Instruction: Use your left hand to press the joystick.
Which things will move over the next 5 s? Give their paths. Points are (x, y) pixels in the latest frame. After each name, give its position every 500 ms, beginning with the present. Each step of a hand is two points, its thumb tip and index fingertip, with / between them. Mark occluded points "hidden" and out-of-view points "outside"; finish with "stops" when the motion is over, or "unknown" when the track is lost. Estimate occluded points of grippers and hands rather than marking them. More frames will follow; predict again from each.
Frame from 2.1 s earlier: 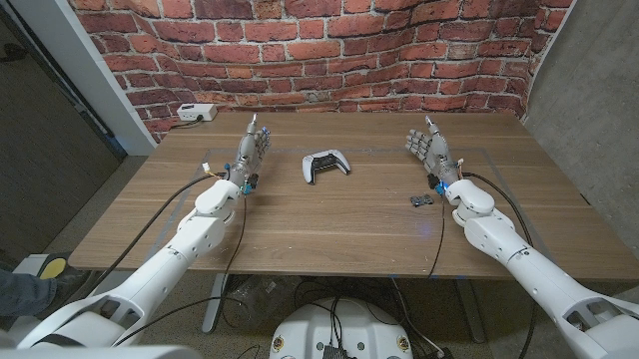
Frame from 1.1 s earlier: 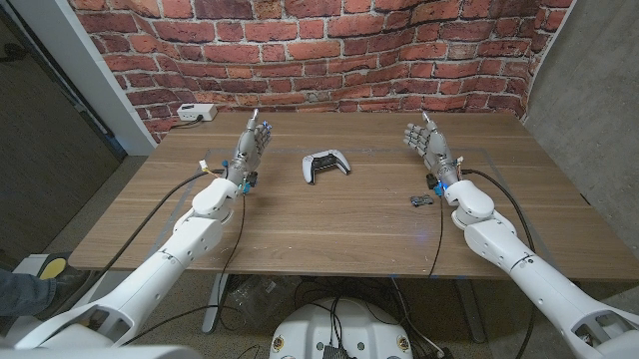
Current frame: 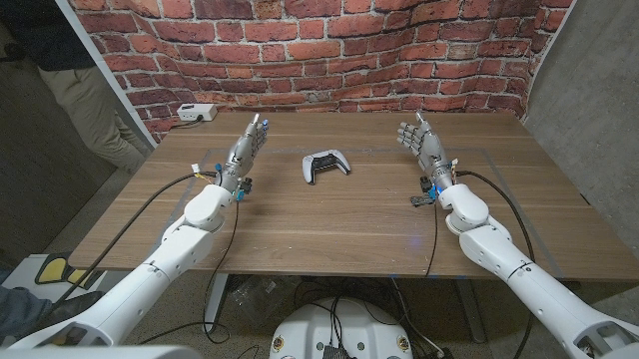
left robot hand: (258, 114)/(266, 121) (273, 115)/(275, 117) (288, 116)/(285, 113) (304, 118)/(295, 110) (319, 124)/(306, 111) (327, 129)/(312, 119) (332, 133)/(316, 120) (336, 137)/(318, 125) (340, 141)/(323, 133) (338, 147)/(326, 138) (340, 150)/(326, 142)

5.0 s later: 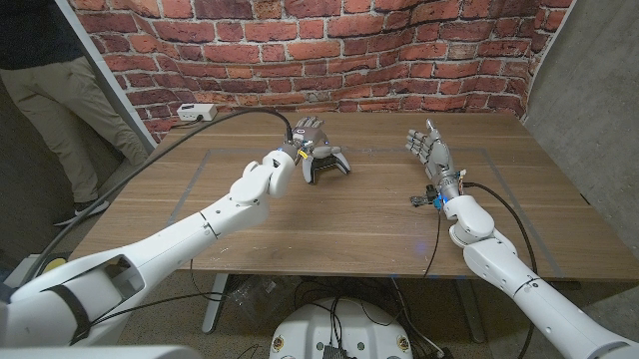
robot's left hand: (338, 144) (339, 148) (336, 151) (339, 151) (340, 151) (340, 152) (341, 154) (341, 155) stops

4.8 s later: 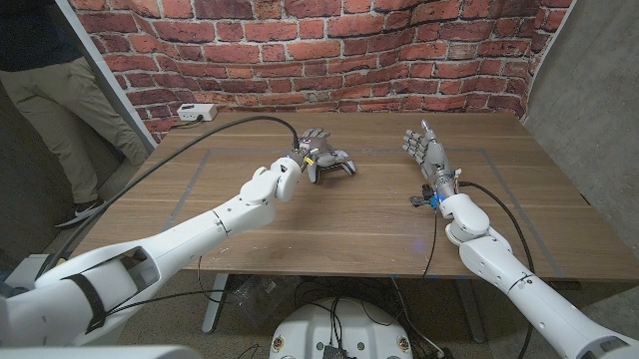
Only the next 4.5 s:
left robot hand: (346, 157)/(332, 152) (347, 157)/(333, 152) (345, 158)/(332, 151) (340, 153)/(327, 145) (338, 150)/(326, 142) (337, 142)/(323, 133) (332, 133)/(319, 126) (323, 121)/(316, 123) (303, 111)/(299, 118) (292, 108)/(295, 115)

